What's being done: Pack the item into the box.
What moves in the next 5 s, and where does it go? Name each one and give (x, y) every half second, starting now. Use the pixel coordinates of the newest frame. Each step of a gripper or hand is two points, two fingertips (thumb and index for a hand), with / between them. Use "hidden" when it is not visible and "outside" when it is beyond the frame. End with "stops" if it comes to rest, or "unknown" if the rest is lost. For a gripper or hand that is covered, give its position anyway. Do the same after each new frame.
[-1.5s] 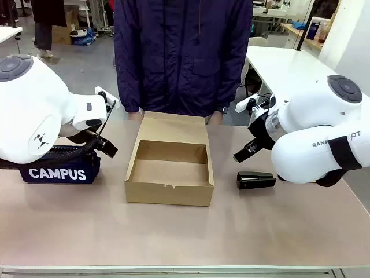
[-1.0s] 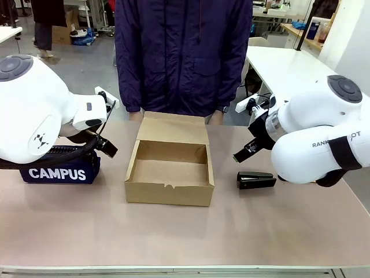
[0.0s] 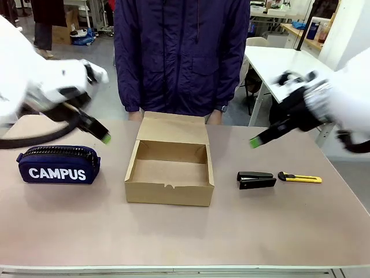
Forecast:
hand on the right: (206, 127)/(210, 136) (208, 119)/(209, 127) (210, 110)/(209, 118) (212, 101)/(208, 109) (224, 128)/(237, 142) (230, 138)/(248, 155) (229, 137)/(247, 154) (228, 136)/(246, 153) stops
robot's left gripper: (109, 143)/(88, 130) (38, 100)/(22, 104) outside outside outside stops
robot's right gripper: (266, 137)/(250, 145) (347, 147)/(341, 140) outside outside outside outside (328, 137)/(325, 134) (296, 140)/(297, 159) (276, 162)/(283, 183) (263, 168)/(269, 188) (255, 167)/(259, 186)

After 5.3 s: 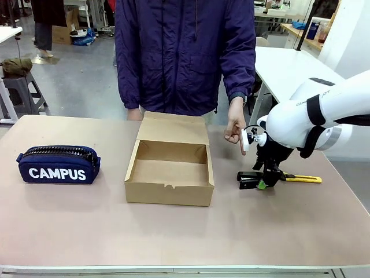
black stapler: (256, 180) (256, 179) (258, 177) (255, 165) (208, 153) (174, 156) (168, 165) (171, 171) (171, 175) stops
hand on the left: (142, 125)/(139, 133) (143, 125)/(139, 133) (145, 125)/(141, 133) (148, 126)/(145, 134) (140, 128)/(136, 136) (135, 130)/(132, 138) (137, 131)/(133, 140) (142, 130)/(139, 138) (148, 128)/(144, 136) stops
hand on the right: (226, 137)/(244, 155) (227, 138)/(245, 155) (227, 133)/(241, 149) (222, 112)/(224, 122) outside outside outside outside outside outside outside
robot's right gripper: (254, 173)/(258, 189) (256, 177)/(258, 187) (257, 178)/(259, 186) (269, 161)/(270, 170) (221, 148)/(220, 156) (174, 154)/(170, 162) (173, 166)/(169, 175) (176, 165)/(172, 175) (178, 161)/(173, 177) (180, 157)/(173, 177) (211, 132)/(202, 144)

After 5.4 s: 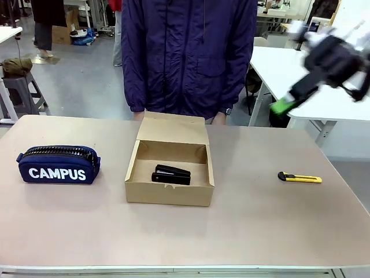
hand on the left: (147, 127)/(143, 136) (147, 128)/(143, 136) (146, 128)/(143, 136) (146, 128)/(142, 136) (149, 115)/(145, 122) outside (160, 133)/(149, 145) (162, 121)/(154, 133) (164, 105)/(161, 117) (167, 90)/(168, 101) (159, 105)/(158, 114)
hand on the right: (211, 129)/(214, 137) (211, 129)/(214, 137) (210, 129)/(214, 137) (210, 129)/(213, 137) (209, 120)/(213, 127) outside (183, 133)/(194, 149) (185, 122)/(193, 137) (188, 108)/(192, 122) (190, 93)/(190, 107) (200, 106)/(201, 118)
robot's left gripper: outside outside outside outside outside outside outside outside outside (79, 98)/(70, 113) (125, 118)/(111, 129)
robot's right gripper: (278, 117)/(274, 111) (335, 138)/(343, 119) (339, 137)/(349, 116) (340, 139)/(351, 117) (340, 139)/(350, 117) (340, 139)/(350, 117) (340, 139)/(350, 117) (340, 139)/(350, 117) (329, 134)/(338, 114) (273, 116)/(273, 100) (237, 130)/(233, 115)

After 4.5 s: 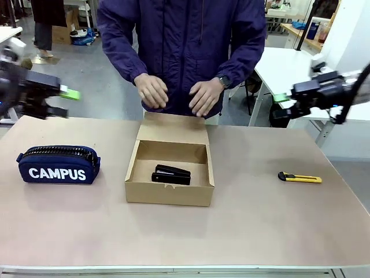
brown cardboard box with hinged lid: (170, 160) (170, 160) (170, 160) (170, 160) (170, 160) (170, 160) (170, 159) (171, 157) (171, 151) (171, 146) (172, 145)
hand on the left: (167, 90)/(168, 101) (159, 105)/(158, 114) (152, 119)/(149, 128) (147, 127)/(144, 136) (148, 127)/(144, 136) (148, 127)/(145, 136) (149, 127)/(145, 135) (151, 126)/(147, 134) outside outside outside
hand on the right: (190, 93)/(190, 107) (200, 106)/(201, 118) (210, 120)/(212, 129) (216, 127)/(219, 136) outside outside outside outside outside outside (212, 127)/(215, 136)
robot's left gripper: (79, 98)/(70, 113) (125, 118)/(111, 129) (129, 119)/(115, 129) (132, 124)/(119, 134) (140, 124)/(130, 137) (145, 124)/(139, 139) (148, 122)/(145, 135) (147, 127)/(145, 133) (146, 124)/(145, 129) (144, 123)/(144, 127) (145, 124)/(143, 126)
robot's right gripper: (273, 116)/(273, 100) (237, 130)/(233, 115) (234, 133)/(229, 118) (230, 137)/(225, 121) (211, 143)/(205, 126) (203, 144)/(198, 124) (198, 142)/(195, 127) (197, 137)/(196, 130) (198, 130)/(197, 125) (198, 123)/(198, 120) (199, 126)/(200, 126)

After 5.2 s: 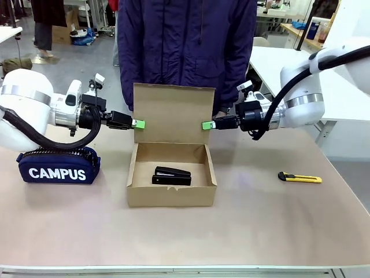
brown cardboard box with hinged lid: (172, 146) (175, 153) (175, 154) (175, 154) (175, 156) (175, 162) (175, 167) (175, 172) (176, 176) stops
robot's left gripper: (145, 126)/(143, 127) (145, 132)/(144, 132) (145, 133)/(144, 134) (146, 132)/(145, 131) (146, 127)/(147, 123) (144, 131)/(146, 125) (142, 138)/(144, 131) (137, 146)/(142, 132) (115, 164)/(130, 143) (97, 145)/(114, 125) (140, 154)/(148, 133)
robot's right gripper: (201, 126)/(202, 126) (202, 129)/(203, 129) (202, 129)/(203, 129) (201, 127)/(202, 128) (202, 117)/(203, 121) (203, 119)/(204, 124) (205, 122)/(207, 129) (212, 124)/(217, 138) (224, 135)/(233, 157) (230, 119)/(236, 137) (203, 127)/(206, 143)

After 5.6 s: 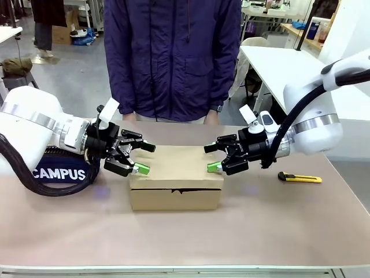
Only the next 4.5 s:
hand on the left: (137, 128)/(134, 136) (135, 129)/(131, 137) (133, 129)/(130, 137) (132, 130)/(129, 138) (134, 129)/(131, 137) (139, 127)/(136, 135) (143, 126)/(139, 134) (143, 126)/(139, 134) (140, 95)/(137, 100) (131, 135)/(137, 158)
hand on the right: (203, 126)/(208, 134) (203, 124)/(208, 133) (203, 124)/(208, 132) (203, 124)/(208, 133) (204, 125)/(208, 133) (207, 127)/(210, 135) (209, 128)/(212, 137) (210, 129)/(213, 138) (219, 100)/(219, 104) (230, 146)/(220, 166)
robot's left gripper: (150, 172)/(156, 150) (146, 181)/(154, 160) (142, 168)/(149, 147) (84, 142)/(94, 131) (6, 116)/(7, 130) outside stops
robot's right gripper: (203, 152)/(206, 168) (202, 158)/(205, 176) (215, 150)/(221, 166) (270, 153)/(281, 158) (335, 165)/(354, 158) (354, 158)/(367, 139) stops

